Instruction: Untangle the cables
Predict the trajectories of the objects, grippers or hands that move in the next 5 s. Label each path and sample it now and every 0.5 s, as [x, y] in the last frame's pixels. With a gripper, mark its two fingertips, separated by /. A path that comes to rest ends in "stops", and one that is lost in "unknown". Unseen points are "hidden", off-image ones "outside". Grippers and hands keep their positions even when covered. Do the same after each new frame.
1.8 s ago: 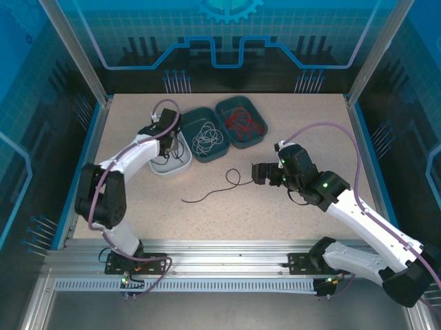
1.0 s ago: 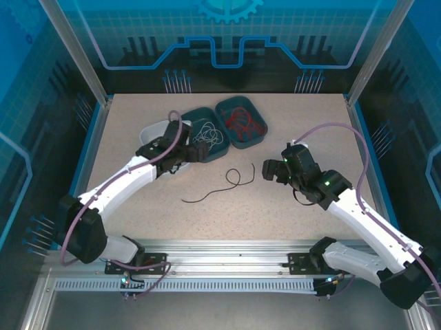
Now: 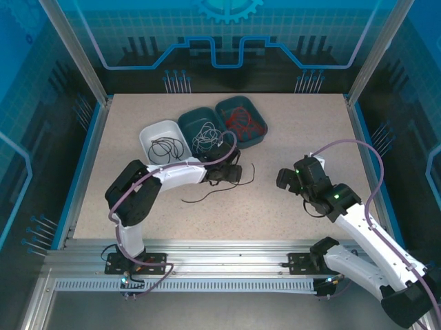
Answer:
thin black cable: [225, 184] [225, 184] [225, 183] [228, 181] [233, 172] [243, 154] [234, 154] [221, 156] [205, 161] [189, 157] [172, 142]
robot's left gripper: [224, 171]/[236, 174] [228, 170]/[239, 172] [224, 170]/[235, 173] [229, 173]/[230, 173] [232, 154]/[233, 154] [232, 144]/[232, 144] [226, 142]/[226, 142] [200, 153]/[200, 153] [192, 154]/[192, 154] [171, 142]/[171, 142] [149, 131]/[149, 130]
robot's right gripper: [285, 176]/[310, 183] [285, 177]/[310, 185] [285, 176]/[310, 184] [283, 175]/[307, 183] [272, 175]/[294, 182] [238, 183]/[257, 180] [228, 171]/[236, 168] [242, 152]/[243, 152] [229, 152]/[230, 152] [222, 164]/[236, 160] [230, 164]/[251, 158]

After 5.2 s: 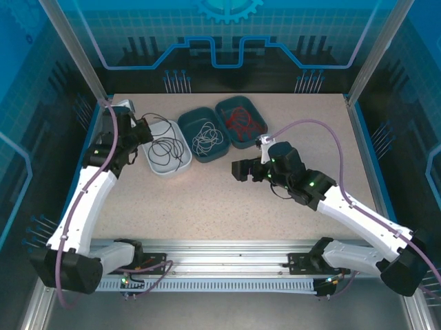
thin black cable: [164, 135] [164, 140] [165, 143] [166, 146] [167, 148] [166, 150] [163, 151] [163, 151] [165, 150] stops
robot's left gripper: [144, 126]/[144, 126] [148, 131]/[148, 131] [154, 138]/[155, 138] [155, 141]/[155, 141] [153, 148]/[154, 148] [147, 152]/[158, 147] [132, 140]/[154, 128] [132, 164]/[150, 148] [145, 161]/[160, 146] [149, 157]/[164, 142] [127, 150]/[146, 136]
robot's right gripper: [235, 164]/[257, 158] [238, 165]/[262, 161] [238, 166]/[262, 162] [238, 167]/[262, 163] [238, 167]/[261, 163] [238, 167]/[261, 163] [241, 166]/[264, 163] [245, 167]/[269, 164] [245, 167]/[270, 164] [246, 167]/[271, 164] [264, 164]/[290, 165]

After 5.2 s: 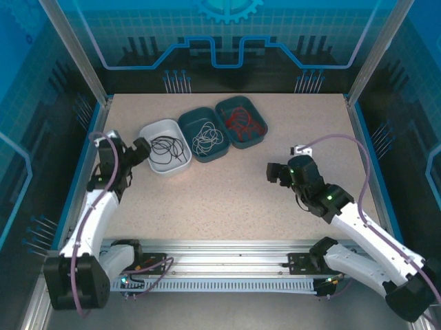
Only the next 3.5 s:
robot's left gripper: [121, 156]/[142, 143] [125, 165]/[149, 160] [138, 157]/[160, 158] [144, 157]/[165, 159] [146, 152]/[167, 153] stops
robot's right gripper: [274, 165]/[300, 166] [293, 168]/[320, 170] [296, 165]/[323, 165] [296, 162]/[323, 162] [289, 164]/[314, 161] [283, 158]/[308, 154] [286, 152]/[310, 149] [282, 155]/[304, 151]

